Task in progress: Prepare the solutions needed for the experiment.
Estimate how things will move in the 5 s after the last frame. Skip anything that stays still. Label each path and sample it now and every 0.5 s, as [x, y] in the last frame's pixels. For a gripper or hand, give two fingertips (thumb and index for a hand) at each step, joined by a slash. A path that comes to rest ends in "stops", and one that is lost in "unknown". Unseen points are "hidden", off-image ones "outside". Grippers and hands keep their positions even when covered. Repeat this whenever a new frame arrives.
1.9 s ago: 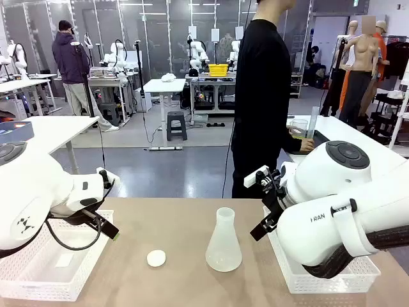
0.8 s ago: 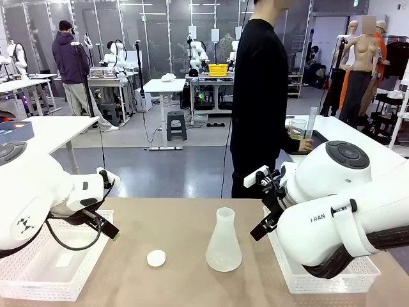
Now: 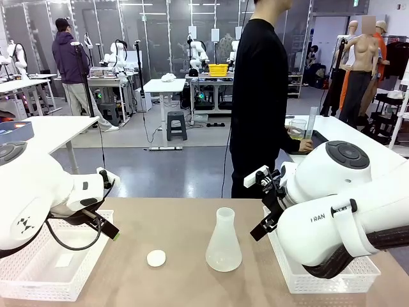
plastic graduated cylinder: [309, 129] [309, 129] [309, 129] [309, 129] [309, 129] [308, 129] [308, 129] [290, 124] [254, 124] [213, 128] [183, 132]
clear plastic beaker: [297, 130] [297, 130] [297, 130] [297, 130] [298, 130] [298, 130] [300, 130] [300, 126] [282, 126] [243, 133] [214, 136]
hand on the left: [309, 140]/[313, 143] [309, 140]/[313, 143] [309, 140]/[313, 142] [309, 139]/[313, 142] [309, 137]/[313, 140] [309, 135]/[313, 138] [307, 134]/[311, 138] [291, 130]/[295, 134] [256, 130]/[259, 135] [214, 131]/[217, 138] [186, 133]/[187, 141]
hand on the right: [293, 127]/[300, 130] [293, 127]/[300, 130] [293, 127]/[299, 130] [292, 127]/[298, 130] [293, 123]/[296, 128] [294, 120]/[294, 125] [298, 120]/[296, 126] [295, 116]/[294, 121] [279, 115]/[282, 119] [245, 120]/[251, 125] [218, 123]/[223, 128]
robot's left gripper: [115, 236]/[94, 222] [117, 224]/[95, 214] [115, 210]/[97, 206] [122, 210]/[103, 207] [122, 186]/[114, 198] [104, 184]/[108, 205] [96, 172]/[102, 200] [97, 168]/[103, 196] stops
robot's right gripper: [277, 220]/[255, 237] [275, 206]/[252, 220] [265, 197]/[240, 200] [261, 200]/[236, 203] [252, 193]/[234, 177] [243, 195]/[239, 169] [249, 194]/[248, 167] [250, 194]/[249, 166] [250, 195]/[249, 168] [270, 199]/[257, 189] [288, 178]/[270, 188]

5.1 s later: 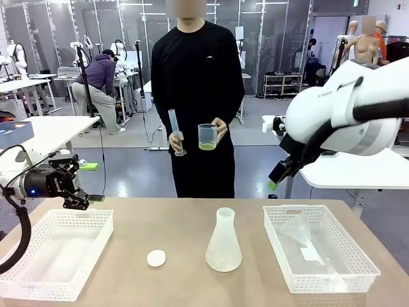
plastic graduated cylinder: [176, 133] [176, 146] [176, 158] [172, 165] [167, 169] [163, 171] [158, 173] [161, 174] [165, 172] [169, 173] [174, 175]
clear plastic beaker: [208, 137] [213, 155] [224, 171] [224, 173] [223, 173] [221, 170] [219, 168] [215, 176] [214, 181] [217, 182] [221, 182]
hand on the left: [181, 134]/[181, 142] [181, 149]/[179, 158] [182, 161]/[179, 170] [178, 168]/[175, 178] [173, 173]/[172, 183] [169, 175]/[168, 185] [166, 177]/[164, 187] [168, 178]/[166, 188] [172, 177]/[169, 186] [176, 178]/[174, 187] [181, 180]/[179, 189]
hand on the right: [213, 123]/[218, 129] [219, 139]/[225, 146] [231, 152]/[237, 160] [230, 153]/[237, 159] [228, 152]/[235, 158] [224, 150]/[230, 156] [220, 148]/[226, 153] [219, 154]/[222, 161] [222, 159]/[223, 166] [226, 160]/[228, 168] [228, 160]/[230, 167]
robot's right gripper: [291, 175]/[272, 186] [293, 176]/[273, 187] [287, 178]/[276, 195] [299, 186]/[304, 203] [298, 185]/[302, 203] [300, 194]/[309, 210] [300, 203]/[311, 213] [297, 211]/[308, 219] [298, 220]/[308, 226] [302, 223]/[308, 227] [304, 227]/[305, 227]

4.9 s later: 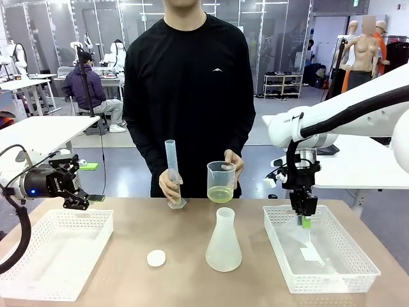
clear plastic funnel: [300, 233] [302, 230] [296, 214] [293, 183] [295, 162] [300, 160] [298, 161] [240, 160] [217, 159] [219, 160] [224, 170]
robot's right gripper: [304, 226]/[305, 227] [305, 226]/[306, 226] [298, 209]/[299, 210] [293, 180]/[294, 181] [300, 162]/[300, 163] [307, 166]/[307, 168] [303, 165]/[303, 167] [250, 166]/[250, 167] [224, 164]/[224, 166] [226, 167]/[227, 169] [231, 178]/[231, 179]

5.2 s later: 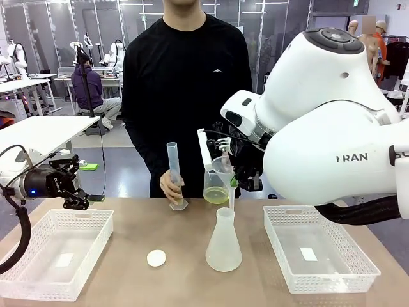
clear plastic funnel: [226, 175] [226, 178] [224, 186] [222, 193] [222, 199] [222, 203] [224, 204] stops
clear plastic beaker: [217, 182] [219, 182] [220, 182] [221, 182] [221, 181] [222, 181] [222, 181] [220, 180] [221, 180] [223, 181] [228, 180]
hand on the right: [223, 160]/[228, 168] [224, 160]/[229, 168] [225, 160]/[230, 168] [226, 159]/[231, 168] [227, 159]/[232, 168] [227, 159]/[232, 168] [227, 159]/[232, 168] [226, 159]/[231, 167] [226, 159]/[231, 167] [228, 159]/[233, 167] [234, 158]/[239, 166]
robot's right gripper: [233, 182]/[233, 184] [232, 186]/[233, 187] [231, 191]/[231, 193] [228, 201]/[228, 203] [228, 208]/[228, 209] [226, 208]/[228, 218] [226, 198]/[230, 225] [229, 198]/[234, 229] [227, 196]/[232, 227] [227, 193]/[232, 224] [248, 164]/[246, 195]

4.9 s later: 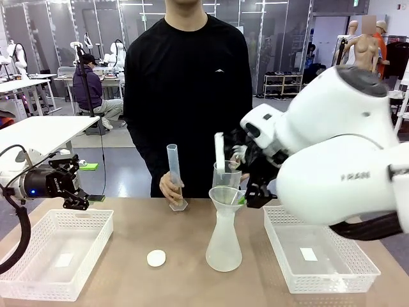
plastic graduated cylinder: [175, 178] [180, 176] [186, 173] [190, 171] [189, 170] [189, 168] [189, 166] [190, 166] [190, 166] [191, 167] [187, 162]
clear plastic beaker: [226, 181] [234, 177] [242, 172] [249, 169] [249, 171] [249, 171] [249, 169] [248, 168] [248, 168] [249, 168] [246, 165]
hand on the left: [183, 184]/[179, 191] [183, 177]/[179, 186] [183, 170]/[179, 181] [183, 164]/[180, 177] [182, 161]/[178, 174] [181, 159]/[178, 172] [181, 156]/[177, 170] stops
hand on the right: [233, 159]/[238, 167] [238, 154]/[244, 161] [244, 149]/[251, 155] [248, 146]/[255, 152] [244, 149]/[252, 153] [241, 150]/[249, 152] [237, 150]/[245, 151] [232, 151]/[239, 151] [229, 153]/[235, 152] [229, 153]/[235, 153] [243, 139]/[250, 145]
robot's right gripper: [240, 170]/[241, 201] [290, 155]/[279, 178] [306, 159]/[291, 177] [302, 161]/[288, 178] [302, 184]/[292, 183] [307, 197]/[304, 184] [304, 206]/[305, 187] [299, 204]/[300, 182] [295, 208]/[296, 184] stops

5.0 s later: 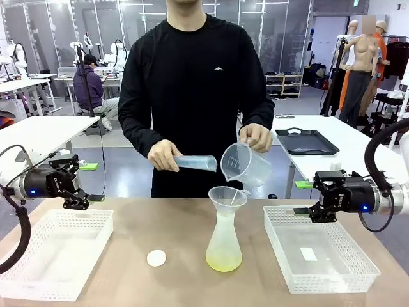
plastic graduated cylinder: [187, 162] [174, 162] [171, 163] [164, 166] [168, 164] [206, 156] [252, 183] [284, 206] stops
clear plastic beaker: [246, 165] [234, 173] [228, 175] [226, 175] [228, 175] [277, 175] [301, 200] [313, 221] stops
hand on the left: [181, 155]/[177, 171] [179, 168]/[180, 183] [177, 169]/[173, 173] [169, 169]/[166, 174] [174, 168]/[171, 173] [210, 158]/[213, 167] [255, 182]/[259, 190] [275, 197]/[278, 204] [207, 184]/[207, 191] [148, 193]/[144, 200] [144, 196]/[140, 204]
hand on the right: [243, 139]/[250, 145] [238, 152]/[245, 159] [233, 152]/[240, 157] [227, 153]/[234, 159] [229, 153]/[236, 158] [267, 150]/[277, 154] [290, 171]/[304, 181] [303, 187]/[316, 198] [274, 180]/[279, 188] [236, 183]/[238, 190] [233, 182]/[235, 190]
robot's right gripper: [294, 211]/[296, 186] [294, 211]/[296, 186] [294, 211]/[296, 186] [294, 209]/[294, 185] [290, 198]/[278, 178] [291, 196]/[270, 177] [291, 195]/[271, 176] [276, 201]/[254, 183] [259, 195]/[235, 179] [258, 200]/[233, 184] [254, 208]/[229, 192]

